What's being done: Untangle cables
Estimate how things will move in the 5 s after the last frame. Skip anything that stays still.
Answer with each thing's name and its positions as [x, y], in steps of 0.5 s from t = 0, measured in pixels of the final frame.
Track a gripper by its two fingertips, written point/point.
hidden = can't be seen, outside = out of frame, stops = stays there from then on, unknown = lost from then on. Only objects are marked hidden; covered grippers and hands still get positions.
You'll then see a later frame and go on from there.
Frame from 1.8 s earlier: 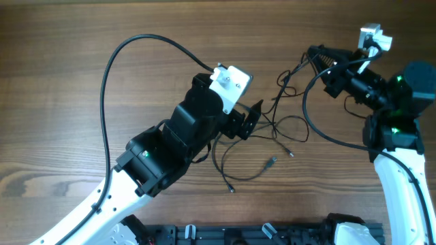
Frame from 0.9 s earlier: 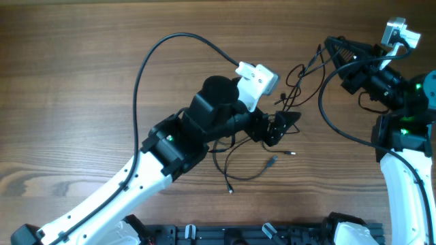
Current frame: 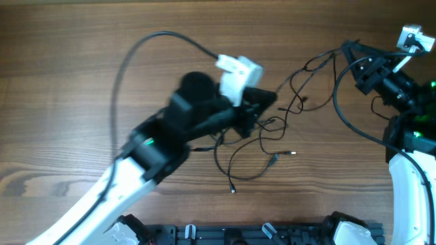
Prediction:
long black cable: [307, 78] [272, 76] [269, 80] [278, 107] [275, 114] [273, 113] [262, 109] [259, 102] [272, 105] [276, 85] [258, 65]
thin black cable: [262, 126] [228, 119] [228, 116] [221, 124] [218, 126] [218, 126] [218, 126] [218, 126] [218, 126] [215, 129] [210, 129]
thick black cable: [237, 140] [237, 140] [238, 140] [239, 137] [239, 137] [239, 137] [239, 137] [239, 137] [239, 137] [240, 126] [240, 134]
robot's left gripper: [274, 96]/[274, 96] [187, 83]/[187, 83] [174, 85]/[174, 85] [142, 90]/[176, 81] [194, 73]/[229, 83] [261, 79]/[284, 112] [282, 91]/[286, 96] [282, 75]/[282, 75] [305, 93]/[305, 93] [271, 71]/[271, 71] [203, 44]/[203, 44]
robot's right gripper: [344, 44]/[344, 44] [355, 45]/[355, 45] [355, 45]/[355, 45] [355, 45]/[355, 45] [340, 53]/[340, 52] [305, 62]/[306, 62] [289, 70]/[289, 70] [284, 78]/[292, 71] [289, 63]/[305, 56] [316, 53]/[342, 60] [331, 56]/[360, 69]

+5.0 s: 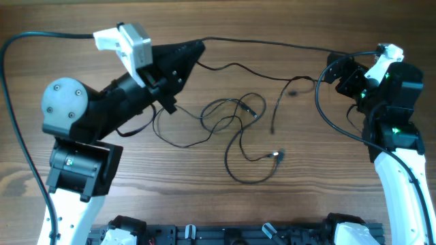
long black cable: [258, 65] [225, 48] [191, 78] [130, 59] [64, 114] [36, 133] [33, 127] [31, 121] stops
robot's left gripper: [203, 44]/[203, 44] [160, 27]/[160, 27] [182, 41]/[182, 41] outside outside outside outside [1, 121]/[28, 93] [116, 97]/[145, 95] [180, 117]/[193, 144] [187, 130]/[198, 157]
robot's right gripper: [331, 56]/[360, 69] [334, 58]/[364, 72] [316, 65]/[345, 71] [314, 71]/[342, 77] [312, 75]/[340, 81] [312, 76]/[340, 83] stops

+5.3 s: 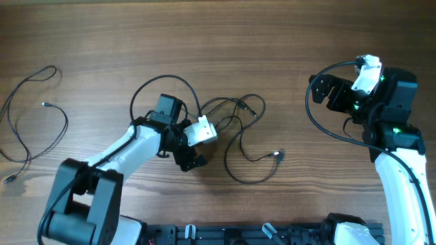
thin black cable: [208, 129] [208, 122] [163, 90] [119, 57] [84, 39] [84, 44] [105, 57] [111, 81] [113, 91] stops
thick black cable: [240, 134] [240, 134] [240, 134] [240, 134] [240, 134] [240, 134] [240, 134] [240, 134] [240, 134] [241, 135] [240, 108]
robot's left gripper: [197, 138]/[206, 164] [203, 125]/[203, 125] [150, 25]/[150, 25] outside outside [74, 6]/[74, 6] [111, 17]/[137, 20] [135, 42]/[164, 47] [212, 92]/[225, 113] [238, 122]/[241, 133] [253, 93]/[253, 93]
robot's right gripper: [311, 78]/[339, 85] [311, 80]/[338, 88] [311, 81]/[338, 88] [311, 81]/[338, 88] [311, 81]/[338, 88] [311, 81]/[338, 88] [311, 81]/[338, 88] [310, 82]/[338, 90] [310, 82]/[338, 90] [309, 87]/[337, 94] [308, 91]/[336, 98]

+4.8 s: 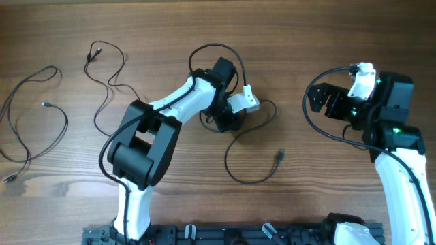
thick black cable: [243, 137] [237, 74] [203, 44] [160, 25] [180, 35] [189, 42] stops
robot's left gripper: [239, 129]/[239, 129] [232, 14]/[232, 14] outside outside [175, 2]/[176, 3] [157, 12]/[186, 21] [178, 73]/[208, 79] [198, 83]/[228, 94] [193, 95]/[223, 106] [202, 90]/[230, 110] [167, 129]/[198, 138]

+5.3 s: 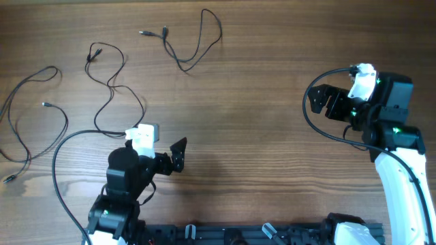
robot's left gripper: [154, 134]/[185, 139] [137, 126]/[169, 130] [114, 131]/[147, 127] stops
robot's right gripper: [310, 90]/[338, 97] [310, 90]/[338, 97] [310, 90]/[338, 97] [310, 90]/[338, 97] [315, 92]/[345, 99] [312, 101]/[346, 95] [310, 120]/[344, 116] [310, 127]/[349, 122] [315, 125]/[354, 123] stops

